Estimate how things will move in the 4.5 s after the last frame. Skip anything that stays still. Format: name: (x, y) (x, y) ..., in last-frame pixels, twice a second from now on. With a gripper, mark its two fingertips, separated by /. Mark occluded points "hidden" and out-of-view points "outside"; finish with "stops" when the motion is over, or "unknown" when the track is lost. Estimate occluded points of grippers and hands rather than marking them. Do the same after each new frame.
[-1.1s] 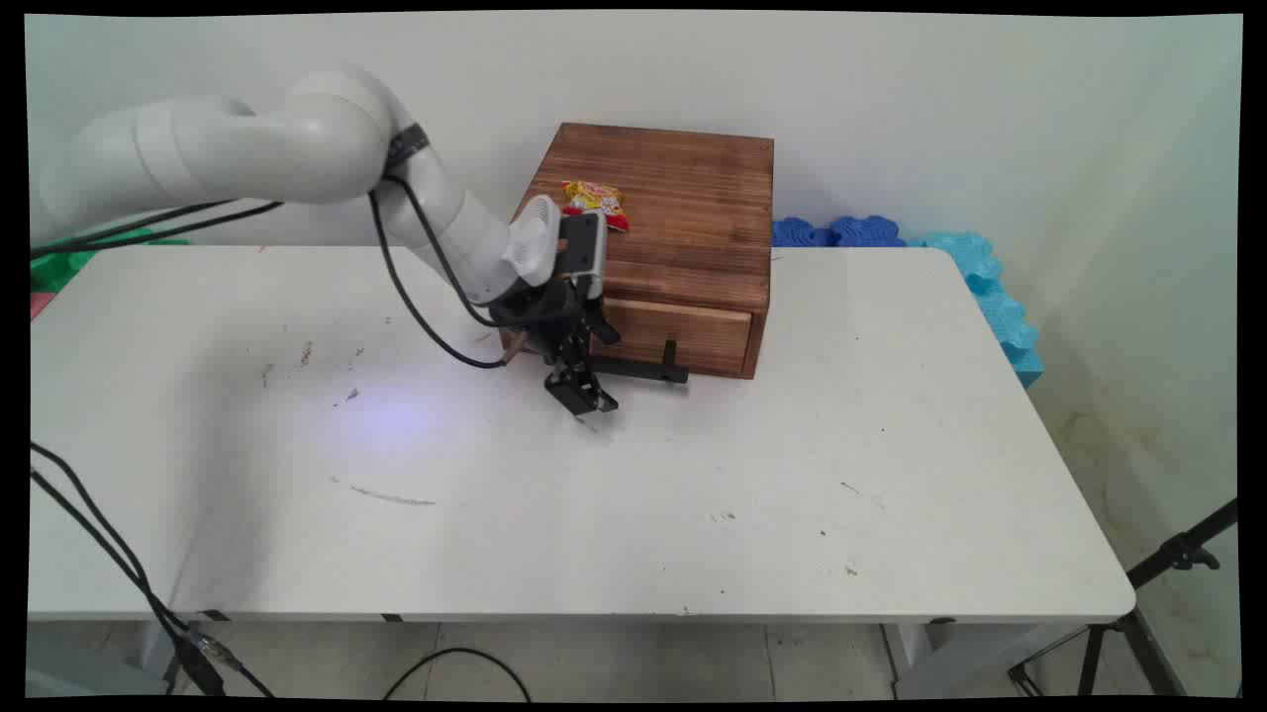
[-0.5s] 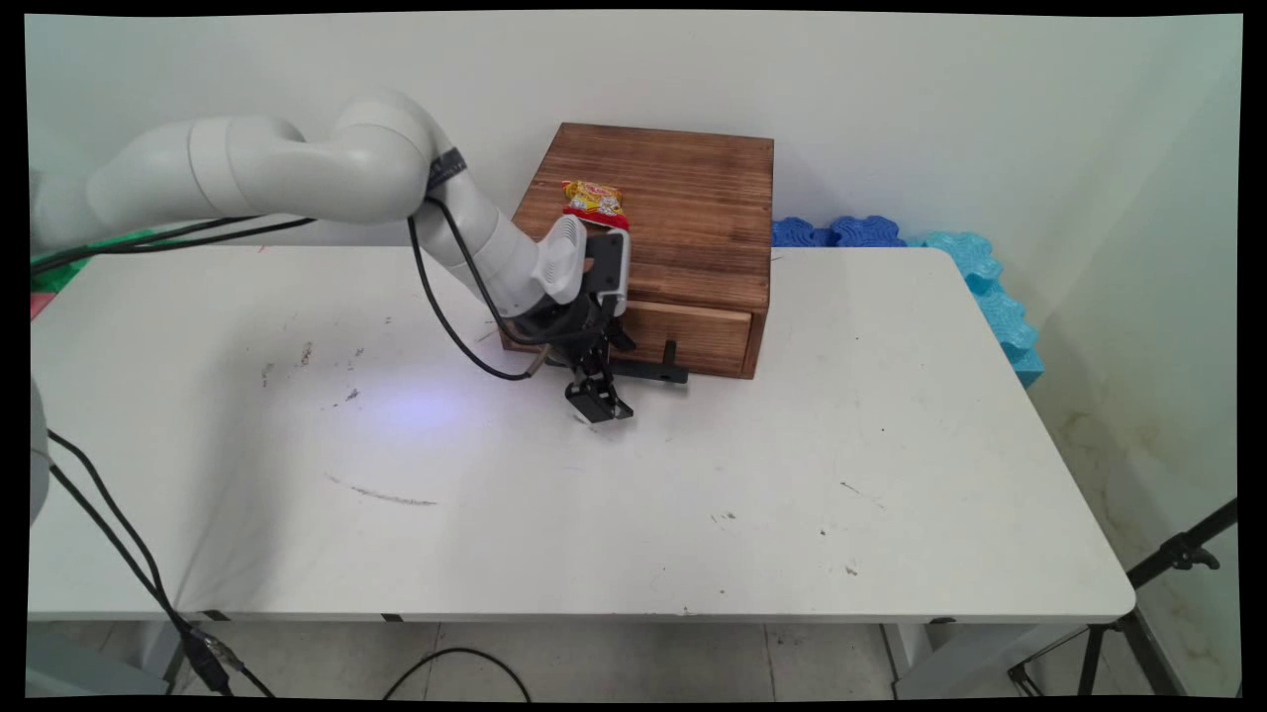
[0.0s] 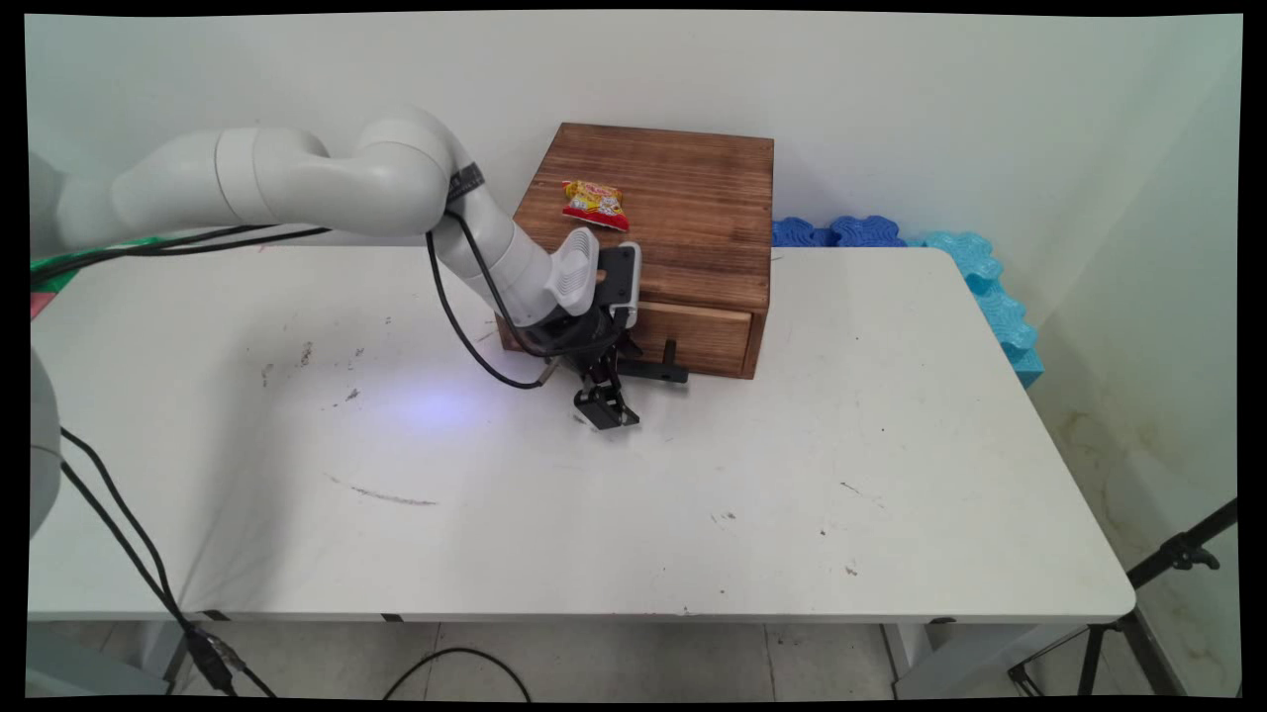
wooden drawer with black handle: (641, 267) (641, 267) (640, 270) (638, 280) (636, 295) (632, 315) (627, 336) (622, 357) (617, 378) (613, 396)
blue box: hidden hidden hidden hidden hidden (639, 303) (637, 319) (632, 337) (627, 355) (623, 371)
orange snack packet: hidden hidden hidden hidden (628, 314) (622, 333) (616, 355) (611, 378) (605, 401) (600, 420)
black robot gripper: (639, 356)/(636, 421) (641, 359)/(637, 425) (638, 367)/(636, 435) (632, 381)/(630, 454) (626, 400)/(622, 477) (616, 425)/(612, 506) (608, 452)/(602, 536) (599, 480)/(590, 568) (590, 509)/(577, 602) (583, 531)/(565, 629)

